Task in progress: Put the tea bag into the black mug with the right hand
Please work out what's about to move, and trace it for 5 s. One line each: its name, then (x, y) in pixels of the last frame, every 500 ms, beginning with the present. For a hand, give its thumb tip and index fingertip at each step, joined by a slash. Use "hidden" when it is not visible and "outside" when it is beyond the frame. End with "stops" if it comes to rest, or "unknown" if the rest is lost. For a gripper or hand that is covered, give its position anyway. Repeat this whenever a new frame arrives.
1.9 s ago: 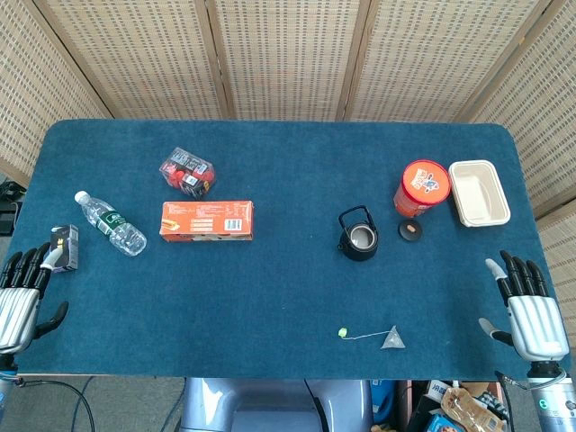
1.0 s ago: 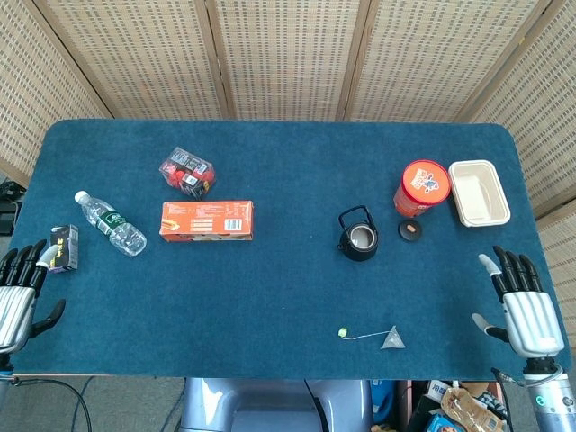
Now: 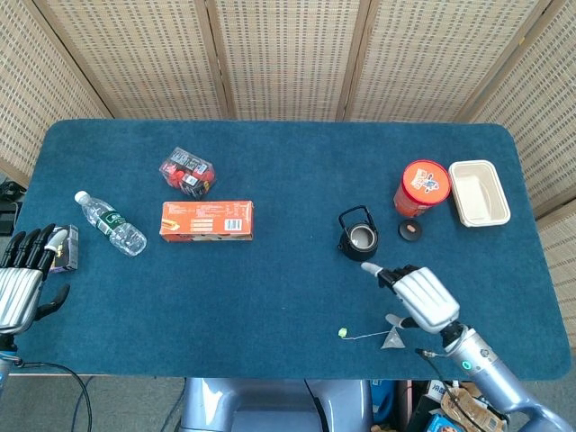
right robot hand: (388, 317)/(363, 266) (371, 329)/(350, 294) (369, 338)/(351, 312) (362, 346)/(345, 327) (356, 343)/(341, 327) (351, 341)/(340, 328) (348, 341)/(339, 328) (346, 339)/(339, 328) (342, 336)/(338, 327) stops

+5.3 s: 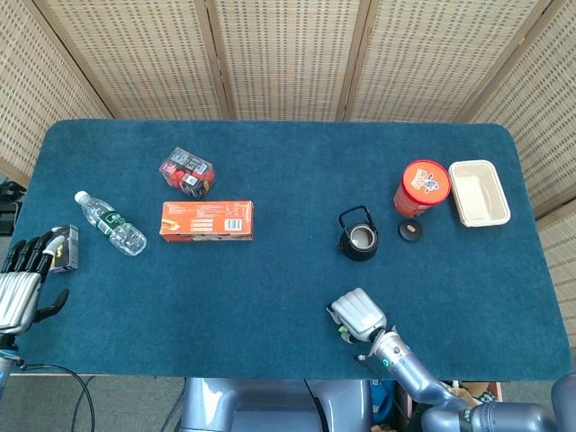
pyramid tea bag with string and tag: (392, 339) (392, 339) (392, 339) hidden hidden hidden (389, 338) (378, 326) (358, 301) (344, 273) (345, 250)
right robot hand: (343, 335)/(340, 326) (344, 334)/(342, 326) (344, 331)/(342, 325) (345, 328)/(343, 323) (345, 326)/(343, 322) (345, 324)/(344, 321) (346, 318)/(344, 313) (352, 297)/(350, 292) (357, 273)/(354, 267) (358, 251)/(355, 246) (367, 228)/(364, 223)

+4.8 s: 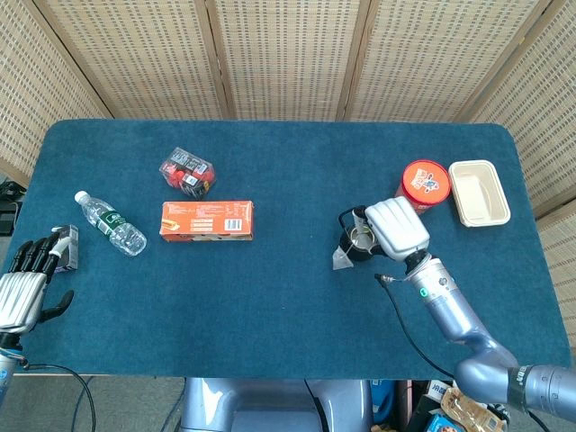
pyramid tea bag with string and tag: (341, 259) (351, 237) (365, 232) (369, 235) (363, 235) stops
right robot hand: (362, 234)/(358, 229) (375, 219)/(372, 213) (382, 213)/(380, 207) (383, 217)/(381, 210) (379, 231)/(377, 225) (372, 249)/(367, 243) (366, 263)/(356, 255) (365, 267)/(350, 242) (374, 263)/(360, 238) (383, 262)/(370, 239) (381, 262)/(367, 240)

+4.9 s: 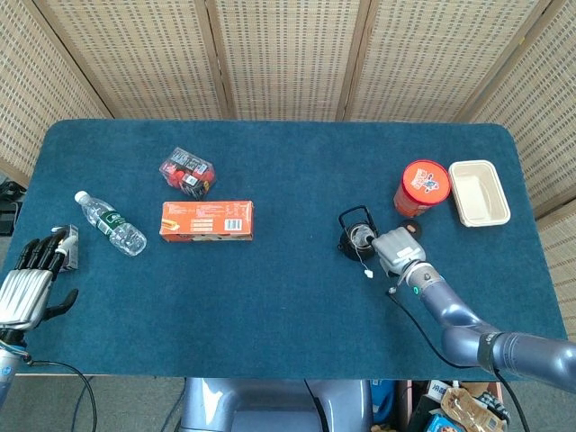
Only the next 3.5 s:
right robot hand: (382, 262)/(368, 239) (379, 264)/(364, 241) (383, 263)/(368, 241) (385, 262)/(371, 239) (384, 261)/(370, 239) (383, 259)/(369, 236) (393, 252)/(375, 215) (440, 265)/(438, 215)

